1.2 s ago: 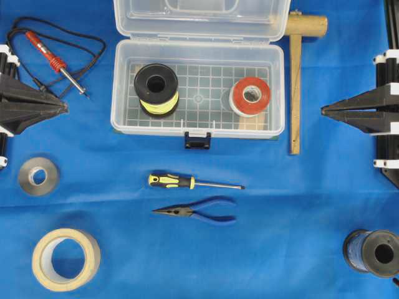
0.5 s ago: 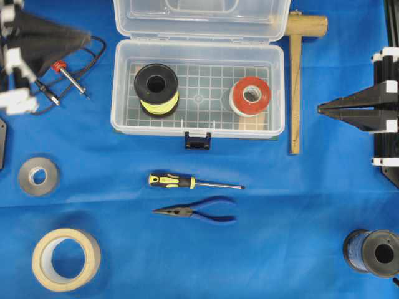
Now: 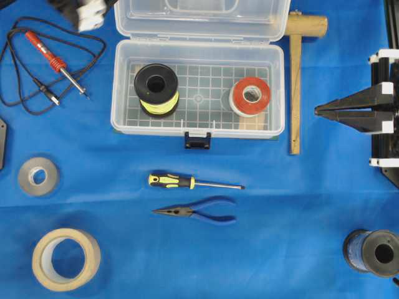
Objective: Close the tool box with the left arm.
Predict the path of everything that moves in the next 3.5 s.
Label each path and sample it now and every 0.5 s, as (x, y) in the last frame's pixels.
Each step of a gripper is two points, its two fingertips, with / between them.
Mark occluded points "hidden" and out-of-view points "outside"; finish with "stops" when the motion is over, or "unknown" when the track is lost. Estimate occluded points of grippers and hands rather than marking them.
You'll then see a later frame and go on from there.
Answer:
clear plastic tool box: (199, 70) (199, 70) (199, 70) (200, 72) (201, 74) (201, 77) (200, 79) (199, 82)
left gripper: outside outside outside outside outside (139, 92)/(142, 129) (100, 92)/(101, 132) (61, 91)/(60, 134)

